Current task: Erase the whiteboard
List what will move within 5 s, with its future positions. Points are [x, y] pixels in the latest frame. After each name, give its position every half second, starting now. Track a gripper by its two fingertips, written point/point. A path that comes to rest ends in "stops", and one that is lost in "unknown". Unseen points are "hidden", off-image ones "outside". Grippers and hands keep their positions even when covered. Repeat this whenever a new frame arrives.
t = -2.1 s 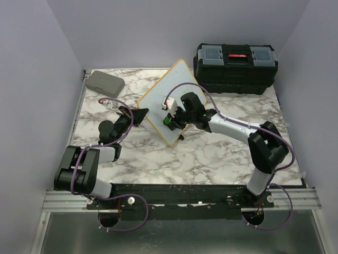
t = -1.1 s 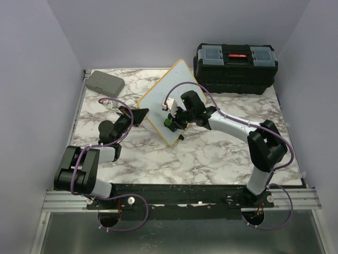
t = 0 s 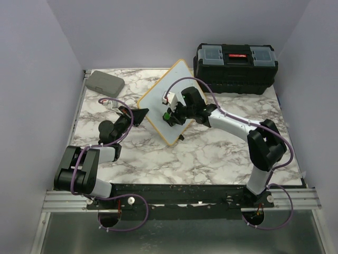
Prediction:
black eraser with green knob: [168, 119] [168, 123] [169, 121] [171, 123] [171, 118] [172, 116] [172, 119] [172, 114] [175, 113] [172, 107] [172, 108]
robot's right gripper: [169, 120]/[169, 120] [169, 126]/[170, 126] [169, 116]/[169, 116] [171, 124]/[171, 124] [171, 119]/[172, 119] [175, 116]/[175, 115] [172, 122]/[172, 122] [174, 111]/[175, 110] [176, 118]/[176, 118] [171, 104]/[172, 104] [172, 110]/[173, 109]

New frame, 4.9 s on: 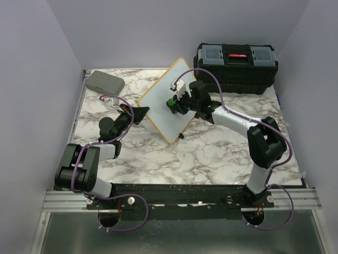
black eraser with green knob: [172, 106] [173, 116] [171, 104] [172, 109] [173, 110] [174, 108] [175, 114] [175, 116] [176, 103] [174, 110] [172, 98]
robot's right gripper: [172, 107]/[172, 107] [173, 117]/[174, 117] [172, 106]/[172, 105] [172, 108]/[172, 107] [173, 127]/[174, 126] [174, 111]/[175, 111] [174, 116]/[175, 116] [176, 122]/[176, 122] [176, 101]/[176, 100] [173, 113]/[173, 113] [172, 99]/[172, 99]

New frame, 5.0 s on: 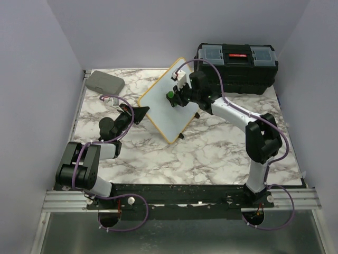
black eraser with green knob: [172, 98] [173, 105] [174, 105] [175, 100] [176, 104] [175, 103] [172, 99] [166, 100] [170, 88] [177, 92] [177, 103]
robot's right gripper: [172, 100]/[172, 99] [173, 103]/[173, 102] [174, 109]/[174, 108] [177, 100]/[177, 100] [176, 105]/[176, 104] [175, 105]/[176, 104] [172, 100]/[173, 99] [163, 102]/[163, 102] [173, 85]/[173, 85] [175, 95]/[175, 94] [177, 106]/[177, 105]

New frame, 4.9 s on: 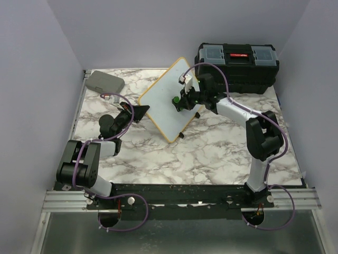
black eraser with green knob: [177, 103] [176, 101] [176, 102] [177, 104] [176, 100] [177, 101] [175, 106] [178, 99] [180, 102] [180, 102] [180, 83]
robot's right gripper: [177, 105]/[177, 105] [176, 103]/[176, 103] [176, 103]/[176, 103] [178, 110]/[178, 110] [176, 101]/[177, 100] [176, 102]/[177, 102] [176, 106]/[177, 106] [179, 94]/[180, 94] [180, 103]/[180, 102] [180, 103]/[180, 102] [180, 84]/[180, 83]

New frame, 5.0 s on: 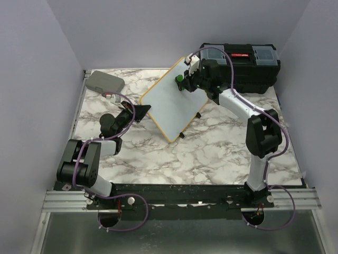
black eraser with green knob: [180, 83] [179, 94] [181, 82] [177, 82] [161, 111] [176, 79] [182, 79] [168, 102] [177, 98] [183, 97] [182, 96]
robot's right gripper: [180, 84]/[180, 83] [178, 99]/[178, 98] [181, 83]/[182, 82] [176, 84]/[177, 84] [161, 112]/[162, 111] [176, 81]/[176, 80] [180, 81]/[181, 81] [170, 103]/[170, 102] [178, 89]/[178, 88] [182, 99]/[183, 99] [181, 96]/[181, 95]

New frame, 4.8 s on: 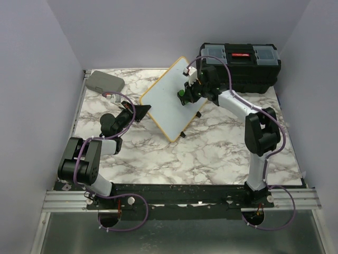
black eraser with green knob: [182, 97] [182, 94] [181, 92] [181, 89] [183, 93] [183, 95] [181, 90] [181, 99] [182, 103] [186, 101] [191, 97]
robot's left gripper: [151, 106]/[151, 106] [151, 105]/[151, 105] [151, 105]/[151, 105] [151, 105]/[151, 105] [151, 105]/[151, 105] [150, 105]/[150, 105] [150, 105]/[150, 105] [150, 105]/[150, 105] [154, 110]/[155, 111] [157, 116]/[160, 116] [162, 114]/[162, 114]
robot's right gripper: [182, 98]/[182, 98] [181, 95]/[181, 95] [181, 93]/[181, 93] [181, 89]/[181, 88] [182, 94]/[182, 94] [183, 98]/[183, 97] [181, 90]/[181, 90] [181, 103]/[181, 102] [181, 104]/[181, 104] [183, 104]/[183, 104] [192, 98]/[192, 98]

